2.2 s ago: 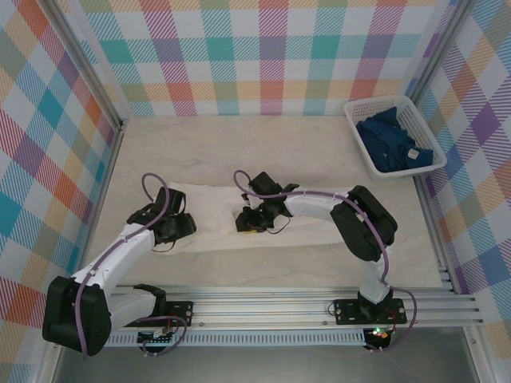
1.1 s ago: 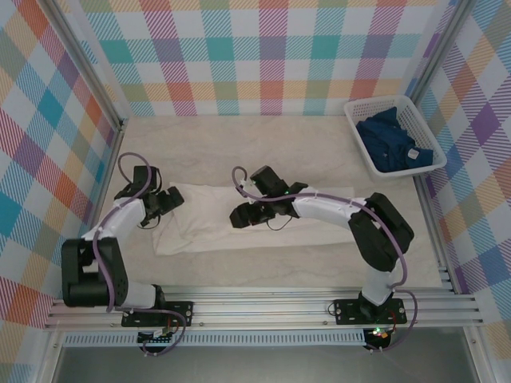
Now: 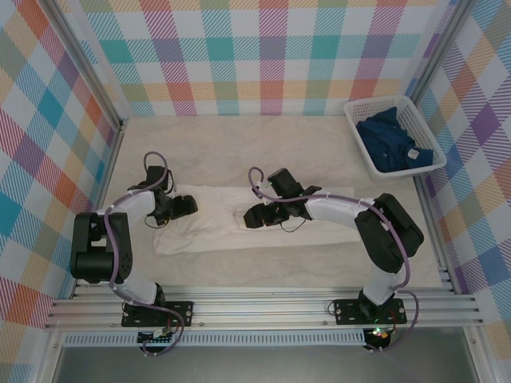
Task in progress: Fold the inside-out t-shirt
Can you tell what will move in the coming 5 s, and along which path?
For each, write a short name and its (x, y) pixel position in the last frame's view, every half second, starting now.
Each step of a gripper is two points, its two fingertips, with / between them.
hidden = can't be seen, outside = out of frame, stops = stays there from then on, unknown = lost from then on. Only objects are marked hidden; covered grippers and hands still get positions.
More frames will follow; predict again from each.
white t-shirt with black print: (256, 218) (256, 218) (256, 218) (257, 217) (240, 213) (230, 211) (243, 211) (262, 212) (271, 212) (273, 213) (277, 213)
robot's left gripper: (172, 218)/(193, 210) (179, 219)/(193, 214) (173, 219)/(187, 214) (182, 215)/(183, 214) (174, 206)/(174, 206) (153, 192)/(154, 192) (217, 184)/(218, 184) (266, 192)/(267, 191) (278, 192)/(279, 191) (289, 193)/(290, 193) (300, 199)/(305, 198)
robot's right gripper: (245, 223)/(255, 221) (245, 225)/(255, 223) (244, 224)/(254, 223) (245, 224)/(255, 223) (261, 210)/(271, 210) (277, 200)/(290, 199) (287, 204)/(300, 204) (296, 210)/(309, 213) (295, 209)/(307, 212) (296, 208)/(308, 212) (316, 203)/(329, 207)

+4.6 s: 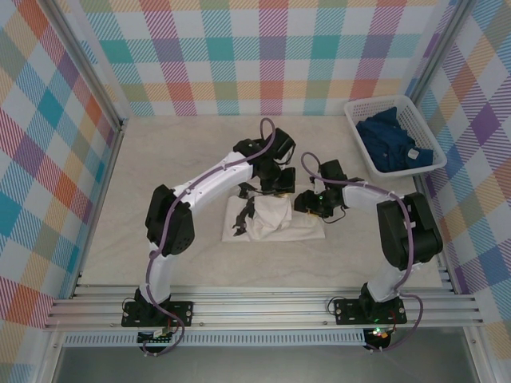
robot's left gripper: (290, 193)/(291, 193) (304, 204)/(313, 202) (297, 196)/(315, 197) (266, 201)/(283, 200) (272, 210)/(282, 209) (300, 219)/(303, 220) (290, 218)/(302, 225) (262, 210)/(276, 215) (254, 211)/(269, 215) (246, 209)/(262, 212) (249, 213)/(264, 216)
robot's right gripper: (297, 208)/(309, 212) (321, 203)/(334, 207) (332, 200)/(348, 205) (295, 192)/(312, 190) (294, 191)/(303, 189) (318, 176)/(326, 179) (310, 198)/(323, 202) (308, 221)/(313, 222) (314, 219)/(326, 222) (295, 192)/(305, 192) (311, 170)/(313, 170)

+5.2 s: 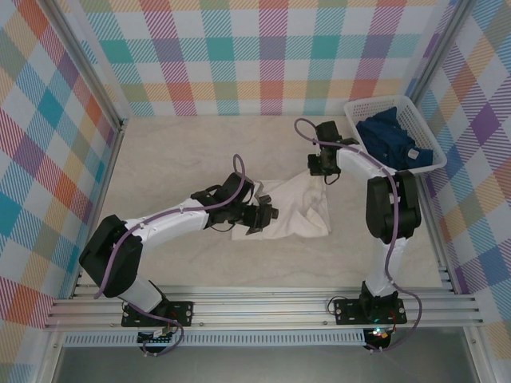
robot's left gripper: (251, 214)/(267, 218) (254, 212)/(270, 216) (252, 213)/(268, 217) (247, 216)/(264, 220) (252, 234)/(268, 238) (243, 186)/(260, 185) (235, 219)/(252, 219) (237, 207)/(253, 206) (254, 191)/(269, 188) (240, 200)/(256, 198) (252, 225)/(267, 225)
robot's right gripper: (315, 170)/(319, 170) (314, 200)/(328, 201) (314, 211)/(316, 212) (331, 219)/(335, 221) (324, 207)/(333, 210) (311, 218)/(323, 222) (304, 192)/(315, 196) (289, 178)/(301, 178) (296, 190)/(307, 192) (298, 184)/(309, 186) (286, 203)/(295, 205)

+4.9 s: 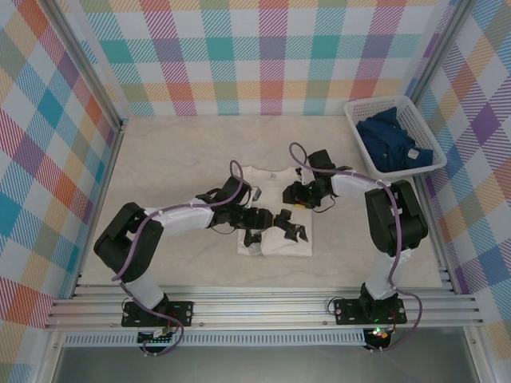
white t-shirt with black print: (275, 212) (276, 212) (277, 211) (277, 211) (277, 211) (277, 209) (275, 177) (270, 151) (273, 187) (279, 197) (278, 194)
robot's left gripper: (254, 222)/(270, 222) (235, 238)/(249, 238) (229, 185)/(245, 181) (238, 184)/(253, 180) (242, 184)/(251, 181) (249, 181)/(251, 180) (249, 154)/(249, 154) (237, 110)/(238, 110) (255, 203)/(256, 203) (249, 188)/(250, 188) (238, 185)/(248, 182)
robot's right gripper: (284, 201)/(294, 203) (286, 200)/(296, 202) (306, 167)/(319, 171) (297, 172)/(311, 175) (289, 176)/(297, 178) (288, 176)/(290, 176) (289, 151)/(290, 151) (290, 105)/(291, 105) (295, 191)/(296, 192) (297, 178)/(298, 179) (300, 172)/(309, 174)

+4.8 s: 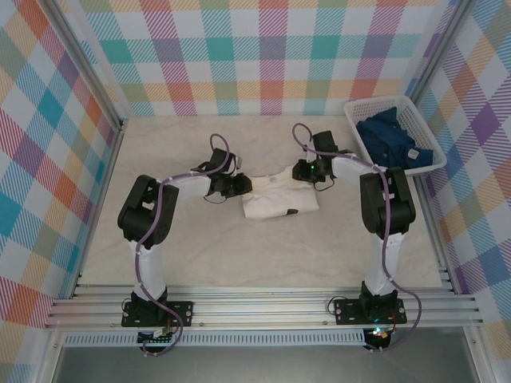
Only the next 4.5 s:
white t-shirt with black print: (279, 195) (278, 194) (278, 193) (271, 189) (228, 167) (175, 145) (167, 146) stops
robot's left gripper: (245, 188)/(249, 187) (228, 186)/(244, 181) (241, 197)/(256, 191) (254, 192)/(257, 191) (199, 155)/(200, 155) (148, 140)/(151, 140) (124, 134)/(144, 134) (135, 183)/(162, 171) (150, 199)/(176, 192) (162, 190)/(189, 188)
robot's right gripper: (295, 175)/(300, 176) (302, 169)/(311, 170) (292, 185)/(299, 186) (292, 183)/(301, 185) (294, 165)/(304, 166) (291, 171)/(302, 172) (295, 175)/(308, 175) (327, 175)/(357, 174) (334, 188)/(362, 186) (338, 185)/(365, 185)

